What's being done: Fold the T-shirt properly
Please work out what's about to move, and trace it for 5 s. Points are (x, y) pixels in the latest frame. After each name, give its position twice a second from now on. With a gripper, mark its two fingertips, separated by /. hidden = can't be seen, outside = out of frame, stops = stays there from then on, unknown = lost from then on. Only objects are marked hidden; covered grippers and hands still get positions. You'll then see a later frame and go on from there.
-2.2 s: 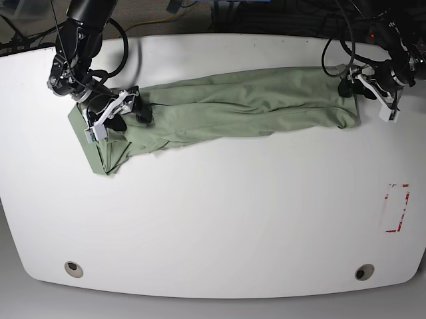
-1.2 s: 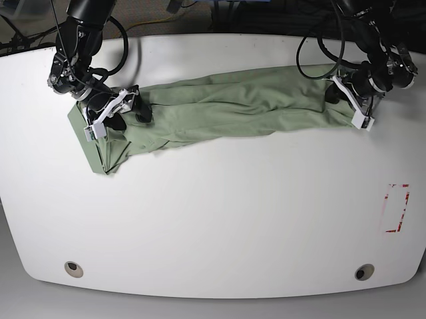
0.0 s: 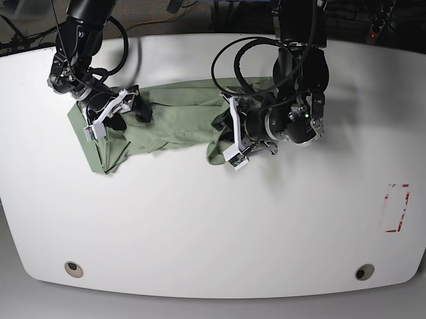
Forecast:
green T-shirt: (168, 120) (168, 121) (169, 122) (170, 122) (170, 123) (168, 124) (157, 123) (149, 124) (148, 124) (169, 127) (200, 132)
robot's left gripper: (221, 137)/(214, 130) (182, 152)/(167, 132) (243, 146)/(226, 129) (226, 144)/(212, 126) (166, 159)/(155, 137) (182, 172)/(169, 150) (269, 131)/(259, 119) (246, 148)/(235, 136) (204, 137)/(195, 126) (224, 134)/(216, 122) (281, 139)/(272, 128)
robot's right gripper: (145, 118)/(123, 121) (145, 118)/(123, 121) (147, 122)/(126, 125) (148, 122)/(126, 125) (151, 123)/(129, 125) (153, 124)/(131, 127) (112, 139)/(89, 137) (89, 158)/(66, 156) (70, 151)/(49, 146) (71, 147)/(50, 141) (102, 136)/(83, 132)

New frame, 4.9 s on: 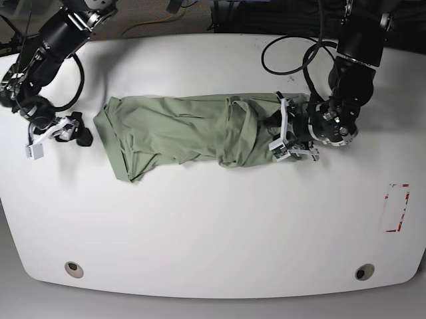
green T-shirt: (198, 132) (207, 135) (211, 137) (213, 137) (213, 136) (212, 136) (207, 134) (210, 138) (222, 141) (229, 142) (231, 140)
robot's left gripper: (273, 137)/(265, 125) (283, 140)/(275, 129) (283, 139)/(275, 128) (283, 139)/(275, 128) (283, 139)/(274, 128) (274, 147)/(266, 134) (288, 137)/(278, 126) (279, 138)/(270, 128) stops
robot's right gripper: (85, 145)/(66, 140) (123, 140)/(101, 134) (137, 153)/(116, 148) (164, 149)/(143, 148) (158, 151)/(156, 150) (148, 158)/(145, 158) (140, 155)/(138, 156) (169, 152)/(167, 153) (218, 159)/(216, 161) (250, 150)/(237, 160) (263, 148)/(244, 162)

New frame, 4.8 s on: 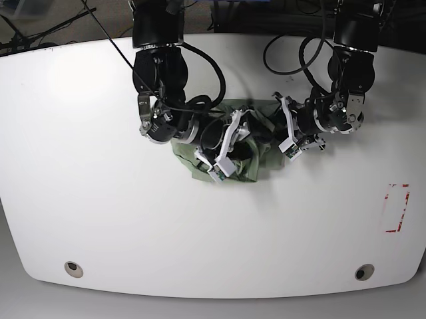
green T-shirt: (230, 140) (232, 140) (233, 140) (225, 141) (222, 140) (223, 139) (224, 138) (224, 138) (224, 138) (230, 139) (240, 142)
robot's left gripper: (275, 136)/(266, 127) (287, 152)/(276, 142) (294, 141)/(283, 132) (279, 135)/(269, 126) (277, 136)/(267, 127) (277, 138)/(266, 130) (310, 157)/(299, 151) (337, 165)/(325, 159) (251, 155)/(241, 142) (262, 132)/(253, 119) (288, 162)/(279, 151)
robot's right gripper: (269, 142)/(251, 155) (252, 122)/(234, 139) (257, 110)/(242, 132) (247, 125)/(246, 127) (269, 132)/(268, 134) (285, 140)/(284, 142) (293, 129)/(279, 148) (244, 182)/(226, 196) (199, 185)/(188, 194) (196, 168)/(186, 173) (188, 148)/(179, 154)

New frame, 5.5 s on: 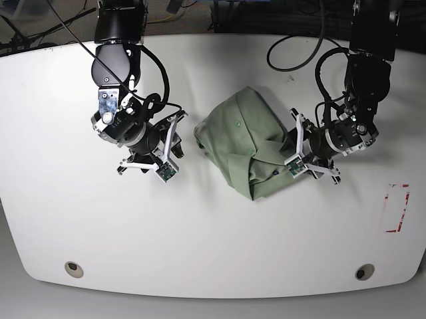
green T-shirt: (251, 144) (254, 143) (257, 145) (257, 148) (257, 148) (257, 148) (271, 157) (320, 160) (393, 132) (424, 120) (425, 120)
robot's left gripper: (290, 169)/(281, 156) (242, 133)/(234, 119) (259, 125)/(251, 112) (306, 148)/(297, 136) (274, 150)/(264, 137) (268, 177)/(239, 166) (267, 164)/(241, 158) (350, 166)/(327, 159) (422, 134)/(401, 125) outside/(417, 131) (369, 179)/(346, 168)
robot's right gripper: (180, 157)/(170, 165) (218, 148)/(209, 155) (215, 136)/(206, 143) (237, 129)/(228, 136) (191, 156)/(180, 162) (158, 154)/(147, 158) (150, 154)/(139, 157) (149, 154)/(139, 157) (147, 160)/(136, 163) (148, 157)/(137, 160) (137, 170)/(125, 174)

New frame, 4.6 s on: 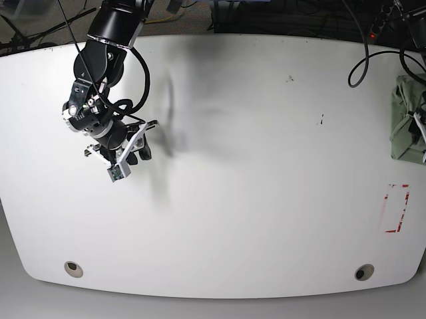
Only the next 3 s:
robot's left gripper: outside/(414, 142) (357, 180)/(333, 170) (325, 117)/(298, 107) (322, 31)/(294, 25) outside outside outside
robot's right gripper: (146, 158)/(135, 162) (136, 169)/(124, 172) (124, 113)/(113, 115) (142, 35)/(131, 37) outside outside outside

